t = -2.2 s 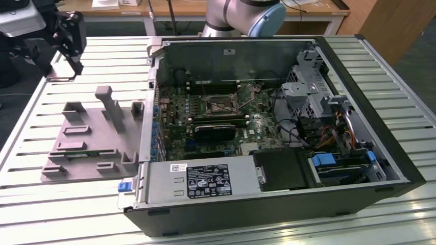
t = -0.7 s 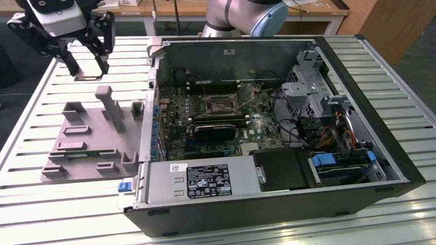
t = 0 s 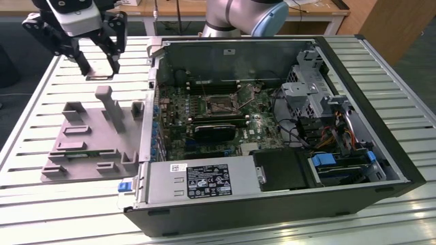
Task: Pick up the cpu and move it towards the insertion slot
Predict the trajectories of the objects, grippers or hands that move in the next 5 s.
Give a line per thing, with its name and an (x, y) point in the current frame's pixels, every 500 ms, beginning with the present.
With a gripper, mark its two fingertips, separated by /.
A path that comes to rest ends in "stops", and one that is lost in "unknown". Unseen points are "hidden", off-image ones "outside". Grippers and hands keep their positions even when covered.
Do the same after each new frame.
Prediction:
silver square CPU: (100, 70) (115, 70) (128, 69) (140, 69) (152, 69) (165, 68) (176, 68) (187, 67) (198, 67) (208, 67) (214, 66)
gripper: (119, 75)/(94, 76) (128, 75)/(103, 76) (144, 74)/(120, 75) (155, 74)/(131, 75) (167, 74)/(142, 75) (179, 74)/(155, 74) (190, 73)/(166, 74) (200, 73)/(177, 74) (211, 73)/(188, 74) (222, 72)/(199, 73) (232, 72)/(209, 73)

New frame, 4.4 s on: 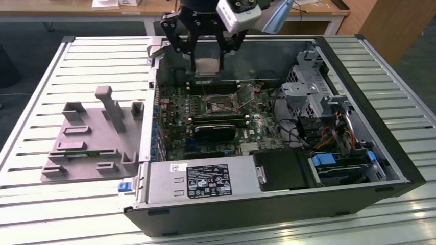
silver square CPU: (207, 67) (213, 67) (219, 66) (225, 65) (231, 64) (233, 63) (233, 62) (232, 62) stops
gripper: (220, 73)/(197, 73) (230, 72)/(207, 73) (236, 72)/(213, 73) (240, 71)/(217, 72) (244, 70)/(222, 71) (245, 69)/(224, 70) (246, 67)/(225, 68) (245, 66)/(224, 67) (244, 66)/(224, 67) stops

